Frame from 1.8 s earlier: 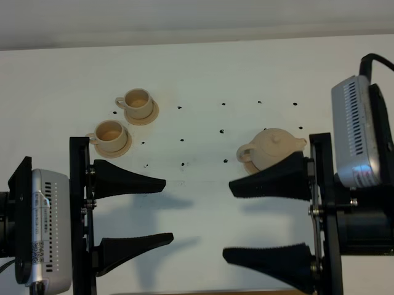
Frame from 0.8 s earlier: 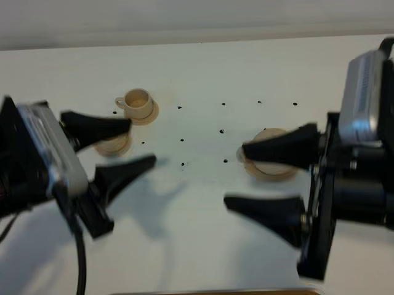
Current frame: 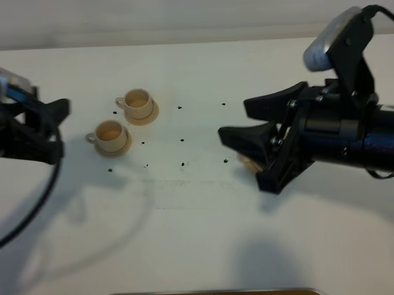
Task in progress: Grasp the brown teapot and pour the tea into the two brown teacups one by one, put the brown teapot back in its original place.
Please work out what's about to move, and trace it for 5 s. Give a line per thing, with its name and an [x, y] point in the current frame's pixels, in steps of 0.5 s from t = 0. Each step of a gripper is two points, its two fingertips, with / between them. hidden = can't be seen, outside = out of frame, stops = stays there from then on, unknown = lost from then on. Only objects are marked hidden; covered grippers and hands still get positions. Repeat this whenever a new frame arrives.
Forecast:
right gripper: [244, 108]/[219, 135] [258, 101]/[233, 126] [252, 113]/[228, 134] [248, 122]/[223, 141] [247, 124]/[223, 143] [247, 126]/[222, 144] [247, 127]/[222, 143] [246, 131]/[222, 145] [242, 137]/[221, 149] [239, 143]/[220, 153] [232, 146]/[217, 154]

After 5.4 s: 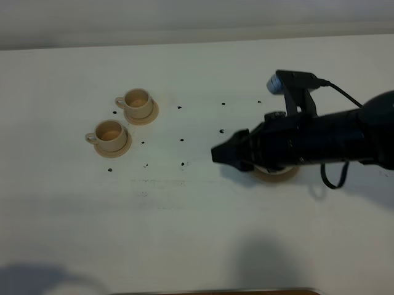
right gripper: [223, 149]/[212, 154] [199, 136]/[194, 141] [198, 146]/[196, 152] [210, 150]/[208, 157] [221, 152]/[220, 160] [231, 154]/[231, 162] [232, 158]/[232, 167] [233, 164]/[234, 173] [235, 171]/[236, 180] [239, 180]/[240, 189] [243, 186]/[245, 196]

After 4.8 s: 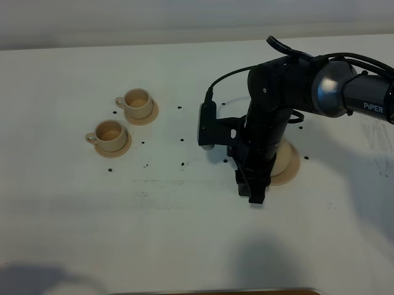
right gripper: [242, 184]/[243, 194] [245, 190]/[247, 200] [246, 193]/[247, 204] [246, 193]/[247, 204] [251, 195]/[252, 205] [256, 197]/[258, 207] [262, 197]/[265, 208] [269, 196]/[272, 206] [274, 194]/[278, 204] [270, 194]/[272, 205] [269, 154]/[267, 163]

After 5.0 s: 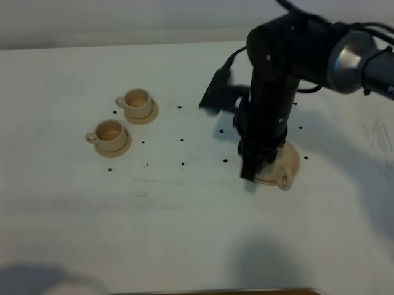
right gripper: [267, 155]/[267, 163] [286, 147]/[271, 157] [309, 162]/[294, 171] [314, 167]/[302, 175] [308, 170]/[297, 178] [304, 174]/[293, 182] [301, 176]/[290, 184] [299, 175]/[287, 183] [298, 176]/[287, 184] [295, 177]/[286, 183] [291, 176]/[286, 179]

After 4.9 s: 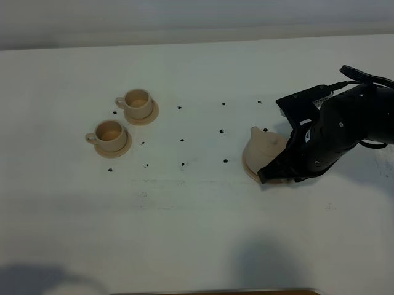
brown teapot: [269, 155] [272, 153] [274, 147] [261, 132] [227, 121] [200, 112] [181, 105] [175, 100] [172, 97] [169, 92] [166, 89]
right gripper: [291, 177]/[286, 180] [292, 174]/[287, 177] [294, 167]/[289, 170] [282, 149]/[278, 152] [253, 132]/[250, 136] [229, 119]/[226, 123] [211, 108]/[208, 112] [205, 102]/[203, 107] [202, 99]/[200, 103] [199, 94]/[197, 99] [196, 90]/[194, 95]

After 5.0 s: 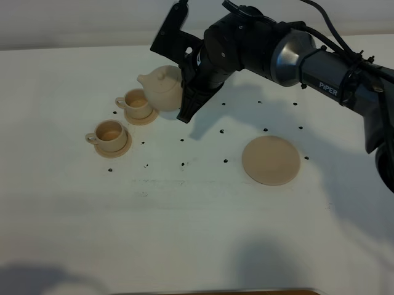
brown teapot: [166, 88] [165, 89] [167, 95] [175, 92] [168, 93] [169, 91] [169, 90] [169, 89] stops
right gripper: [196, 90]/[194, 95] [196, 91]/[193, 96] [198, 96]/[195, 101] [205, 92]/[203, 97] [198, 91]/[196, 96] [198, 87]/[197, 92] [198, 84]/[197, 89] [197, 81]/[196, 86] [195, 79]/[195, 84] [194, 77]/[194, 82] [193, 74]/[193, 79]

